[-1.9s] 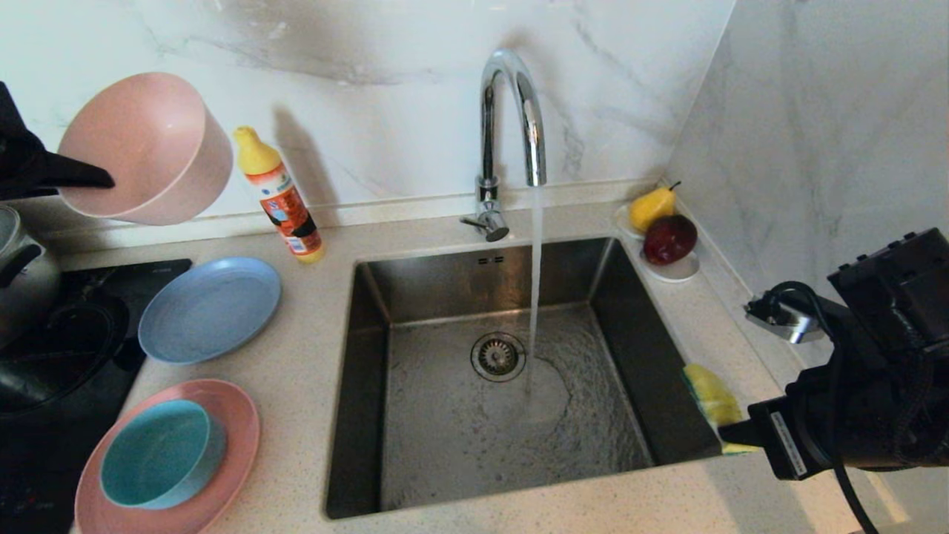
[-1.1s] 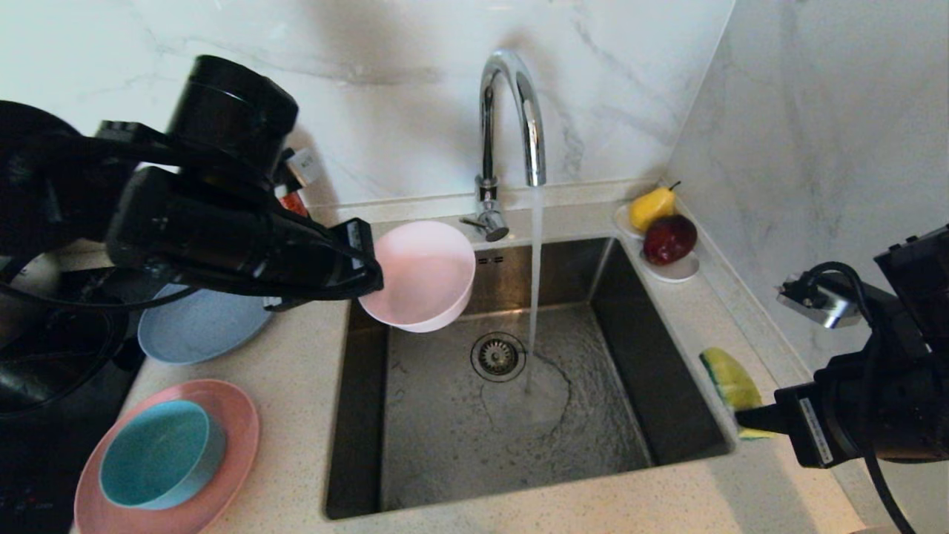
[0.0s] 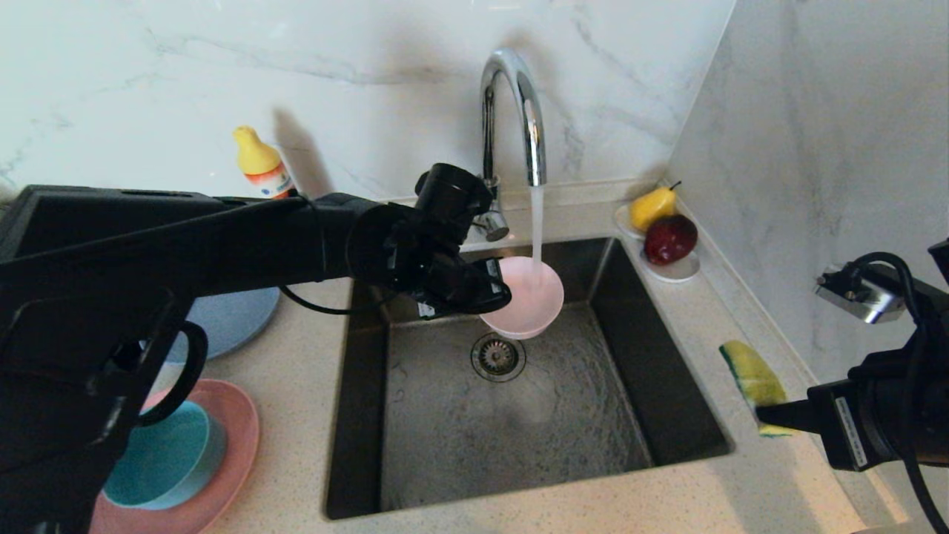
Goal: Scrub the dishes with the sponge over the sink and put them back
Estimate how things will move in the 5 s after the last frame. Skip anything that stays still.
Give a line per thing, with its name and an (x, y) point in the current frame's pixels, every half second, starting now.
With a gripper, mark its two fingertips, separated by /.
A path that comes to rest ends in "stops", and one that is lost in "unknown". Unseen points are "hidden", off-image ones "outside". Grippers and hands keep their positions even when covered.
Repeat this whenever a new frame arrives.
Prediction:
pink bowl: (520, 298) (525, 307) (473, 289) (440, 251) (414, 196) (400, 177) (396, 162) (414, 234) (434, 318) (458, 357) (473, 361)
yellow and green sponge: (758, 387) (757, 386) (752, 389) (752, 396) (752, 398) (750, 396) (746, 396) (729, 405) (709, 415) (663, 422) (584, 415)
robot's left gripper: (480, 301)/(480, 301) (486, 310)/(486, 310) (430, 286)/(430, 286) (390, 242)/(391, 242) (366, 189)/(367, 189) (349, 171)/(350, 171) (343, 157)/(344, 157) (352, 173)/(353, 173) (390, 294)/(391, 294) (412, 339)/(413, 339) (429, 339)/(430, 339)
robot's right gripper: (765, 412)/(767, 412) (765, 411)/(767, 410) (760, 413)/(762, 413) (760, 420)/(761, 420) (760, 421)/(761, 421) (758, 421)/(760, 420) (754, 421)/(755, 420) (753, 420)/(754, 419) (733, 438)/(734, 438) (672, 440)/(673, 440) (587, 433)/(588, 433)

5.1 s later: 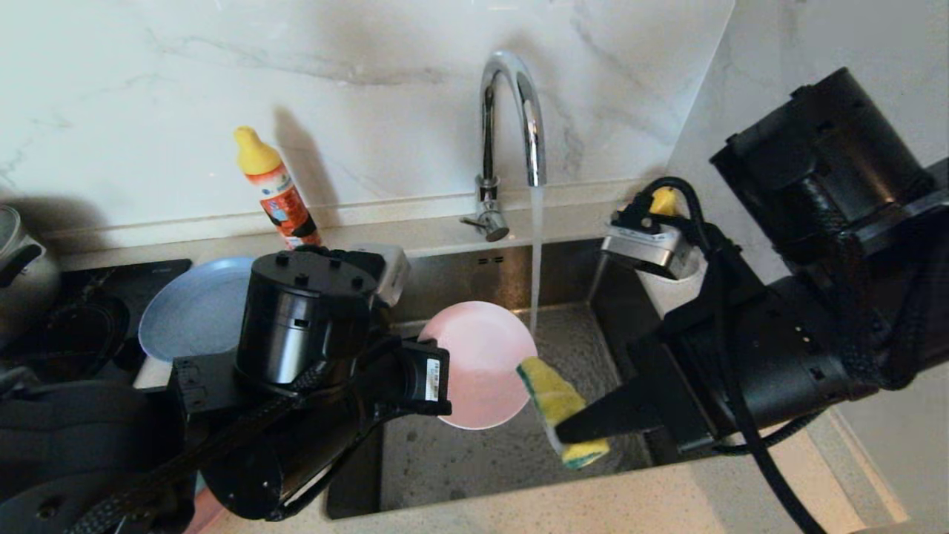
pink bowl: (476, 365) (479, 365) (486, 380) (489, 389) (489, 395) (489, 400) (488, 393) (488, 386) stops
yellow and green sponge: (562, 412) (506, 404) (507, 382) (513, 375) (516, 372) (520, 370) (521, 388) (487, 426) (503, 389) (519, 353) (502, 379)
robot's left gripper: (427, 342)/(428, 342) (430, 342)/(431, 342) (434, 352)/(435, 352) (439, 368)/(440, 368) (438, 372)/(439, 372) (437, 370)/(438, 370) (439, 360)/(440, 360) (439, 357)/(440, 358) (438, 359)/(440, 359) (439, 359)/(440, 359) (441, 350)/(442, 351)
robot's right gripper: (564, 432)/(565, 432) (505, 419)/(507, 419) (503, 388)/(504, 388) (495, 378)/(496, 379) (487, 377)/(488, 377) (523, 373)/(524, 373) (527, 404)/(529, 404) (486, 444)/(488, 444) (486, 396)/(487, 396) (527, 349)/(528, 349) (524, 408)/(526, 408)

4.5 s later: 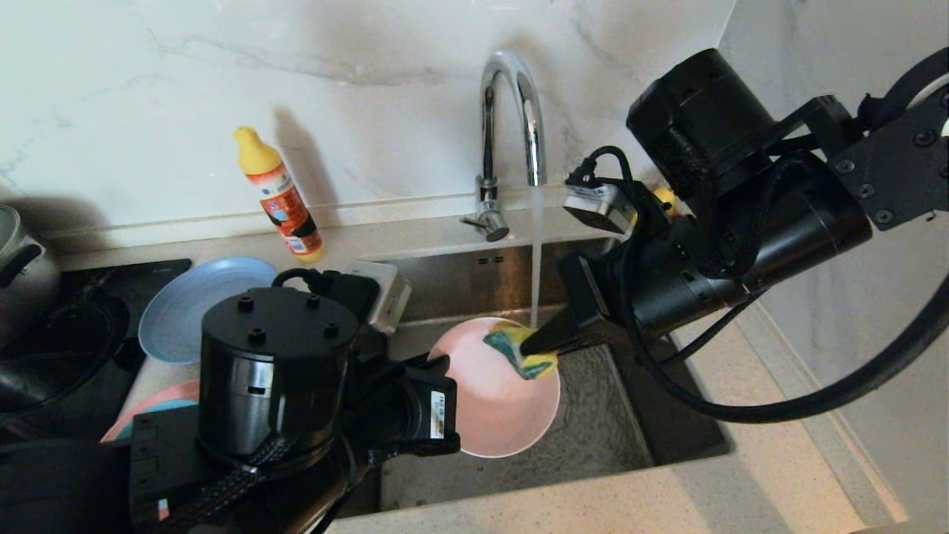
pink bowl: (492, 387) (490, 380) (488, 372) (489, 383) (490, 380) (483, 360) (493, 331) (503, 307) (513, 308) (520, 309) (485, 315)
yellow and green sponge: (520, 350) (501, 381) (482, 412) (499, 368) (536, 346) (616, 331) (697, 337) (765, 344) (779, 356) (792, 368) (790, 374)
robot's left gripper: (439, 359)/(440, 359) (441, 349)/(442, 350) (440, 346)/(441, 346) (438, 355)/(439, 356) (437, 354)/(438, 354) (429, 337)/(430, 337) (437, 311)/(438, 311) (461, 305)/(462, 305) (475, 304)/(476, 304) (480, 310)/(480, 310) (439, 313)/(440, 313)
robot's right gripper: (530, 350)/(531, 350) (521, 413)/(523, 413) (482, 428)/(484, 428) (500, 371)/(502, 371) (546, 350)/(547, 350) (619, 336)/(620, 337) (719, 328)/(720, 329) (776, 350)/(777, 351) (796, 370)/(797, 371) (799, 376)/(800, 377) (800, 381)/(801, 381)

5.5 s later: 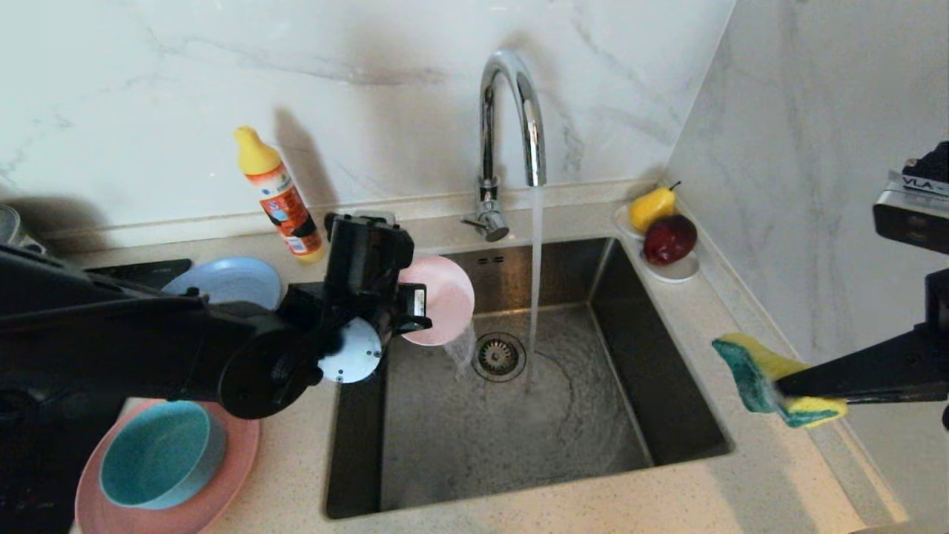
pink bowl: (430, 300) (408, 260) (396, 234) (396, 234) (386, 233) (326, 243) (266, 254) (202, 271) (131, 295) (61, 319) (37, 332)
yellow and green sponge: (777, 380) (770, 381) (768, 381) (770, 383) (771, 388) (774, 392) (776, 395) (773, 398) (764, 400) (755, 403) (749, 406)
robot's left gripper: (387, 291)/(388, 291) (361, 247)/(362, 248) (346, 221)/(347, 222) (345, 217)/(346, 217) (345, 217)/(346, 217) (340, 233)/(341, 233) (271, 265)/(272, 265) (107, 277)/(108, 276) outside outside outside
robot's right gripper: (783, 388)/(784, 389) (773, 389)/(773, 390) (775, 389)/(776, 390) (777, 390)/(777, 391) (777, 396)/(778, 397) (785, 397)/(786, 397) (788, 406)/(789, 407) (779, 409)/(779, 410) (766, 408)/(767, 408) (756, 411)/(757, 411) (755, 417)/(756, 418)

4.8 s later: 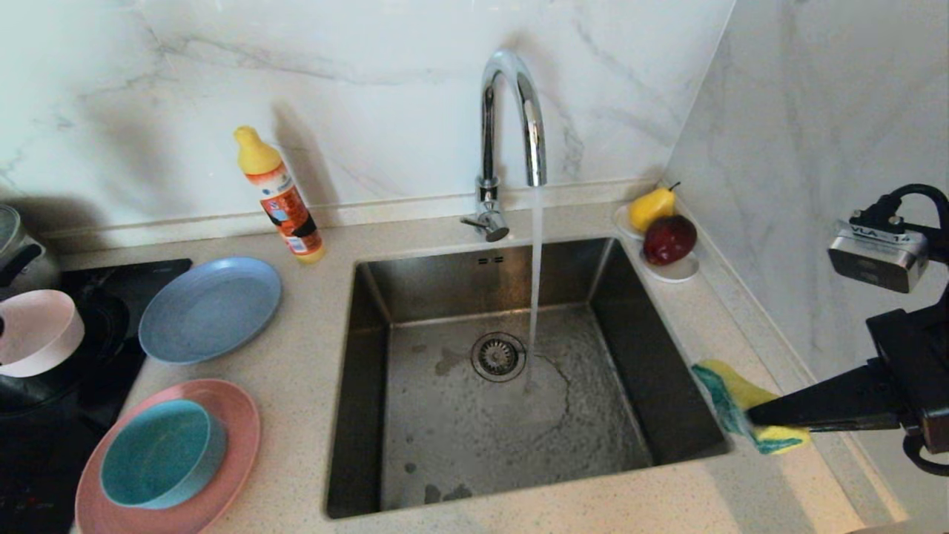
pink bowl: (31, 332) (46, 333) (52, 340) stops
yellow and green sponge: (749, 405) (749, 408) (750, 411) (756, 410) (760, 410) (761, 413) (761, 415) (759, 418) (757, 421) stops
robot's left gripper: outside (9, 370)/(9, 369) (5, 385)/(25, 358) outside/(11, 300) (6, 360)/(7, 359) (56, 476)/(69, 469) (46, 507)/(113, 470) (53, 510)/(137, 466) (90, 502)/(173, 453) (101, 494)/(184, 445) (96, 488)/(180, 442)
robot's right gripper: (755, 415)/(756, 416) (754, 419)/(755, 420) (755, 420)/(756, 421) (758, 421)/(759, 421) (767, 422)/(768, 422) (767, 423)/(768, 423) (767, 428)/(768, 429) (766, 430)/(767, 431) stops

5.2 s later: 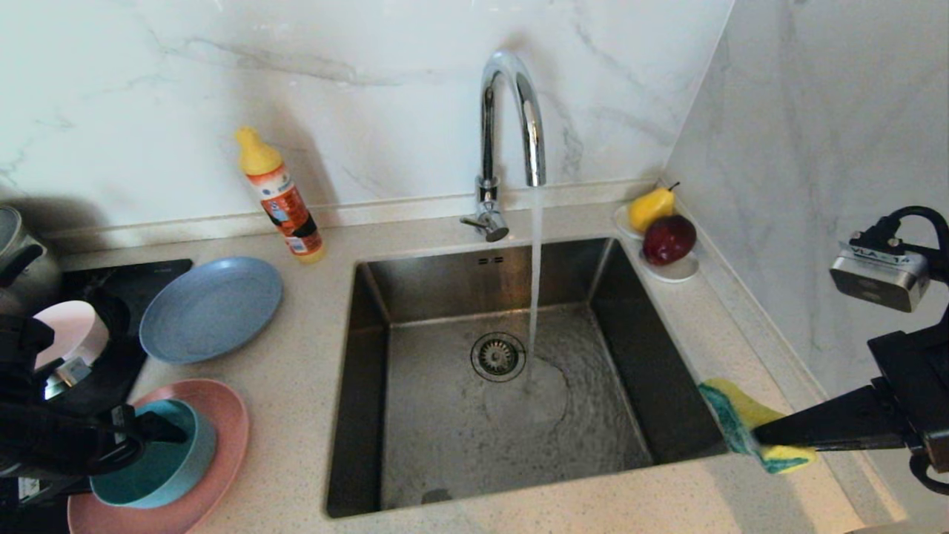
yellow and green sponge: (755, 426) (755, 426) (755, 426) (755, 422) (755, 421) (755, 423) (750, 424) (749, 427) (764, 418) (776, 410) (781, 408)
teal bowl: (153, 454) (142, 451) (141, 451) (141, 451) (141, 451) (151, 430) (134, 414) (99, 370) (160, 349) (340, 343) (459, 345)
pink plate: (159, 464) (141, 475) (139, 476) (139, 476) (139, 476) (156, 468) (149, 461) stops
robot's left gripper: (95, 487)/(180, 442) (80, 480)/(168, 436) (82, 478)/(168, 429) (83, 480)/(169, 431) (96, 474)/(158, 436) (122, 456)/(124, 455) (105, 447)/(107, 445) (75, 405)/(77, 403) (131, 370)/(134, 369) (311, 355)/(314, 354) (430, 358)/(432, 357)
robot's right gripper: (761, 435)/(762, 435) (761, 437)/(762, 437) (761, 437)/(762, 437) (761, 430)/(762, 431) (761, 431)/(761, 432) (760, 432)/(760, 432) (755, 433)/(756, 434) (754, 437)/(755, 437) (768, 428)/(769, 429) (783, 422)/(783, 422) (787, 418)/(788, 419)

